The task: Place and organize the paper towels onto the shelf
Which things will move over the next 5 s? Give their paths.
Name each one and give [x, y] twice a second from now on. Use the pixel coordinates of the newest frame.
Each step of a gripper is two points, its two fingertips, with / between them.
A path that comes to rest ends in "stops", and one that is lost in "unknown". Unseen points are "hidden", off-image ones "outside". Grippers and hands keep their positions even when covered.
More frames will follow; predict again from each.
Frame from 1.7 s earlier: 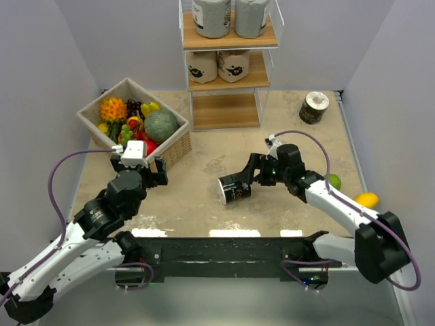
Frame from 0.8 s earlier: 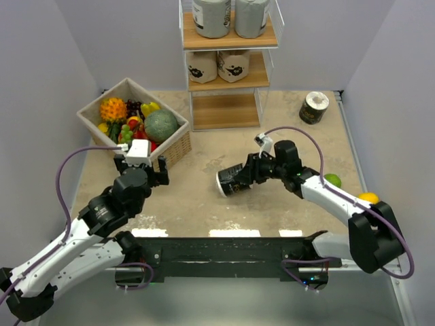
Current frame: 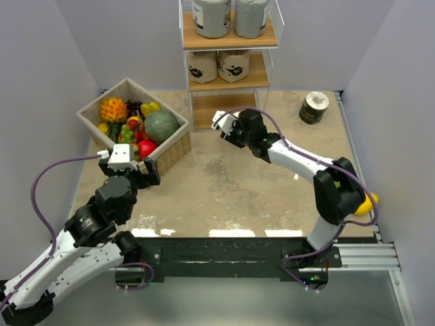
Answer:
black-wrapped paper towel roll: [235, 130] [236, 122] [237, 114] [239, 110] stops
black-wrapped paper towel roll: [313, 108] [313, 108] [313, 108] [313, 108] [313, 108] [313, 108] [313, 108] [313, 108] [313, 108] [299, 117] [265, 130]
robot's right gripper: [233, 136]/[237, 128] [233, 122]/[236, 114] [234, 120]/[236, 111] [234, 113]/[238, 100] [240, 115]/[247, 104] [283, 108]/[302, 103] [314, 84]/[332, 90] [321, 97]/[334, 106] [318, 101]/[327, 109] [313, 115]/[318, 120] [272, 133]/[278, 137]

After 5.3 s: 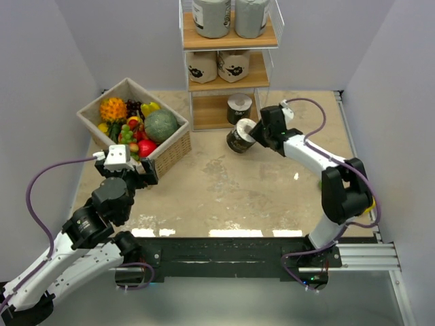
black-wrapped paper towel roll: [242, 136] [229, 120] [223, 111] [209, 109] [214, 112] [214, 112] [214, 112] [211, 108] stops
robot's left gripper: [125, 161]/[153, 159] [125, 161]/[153, 159] [125, 161]/[153, 160] [124, 161]/[152, 160] [123, 161]/[150, 159] [123, 161]/[150, 159] [123, 161]/[151, 159] [125, 160]/[153, 159] [127, 160]/[154, 160] [145, 150]/[170, 156] [138, 156]/[161, 162]
robot's right gripper: [252, 133]/[257, 137] [238, 118]/[243, 123] [232, 108]/[237, 113] [216, 106]/[222, 112] [217, 102]/[226, 110] [223, 102]/[231, 110] [226, 122]/[230, 128] [213, 113]/[218, 118] [221, 127]/[230, 132] [250, 133]/[275, 135] [266, 147]/[289, 146]

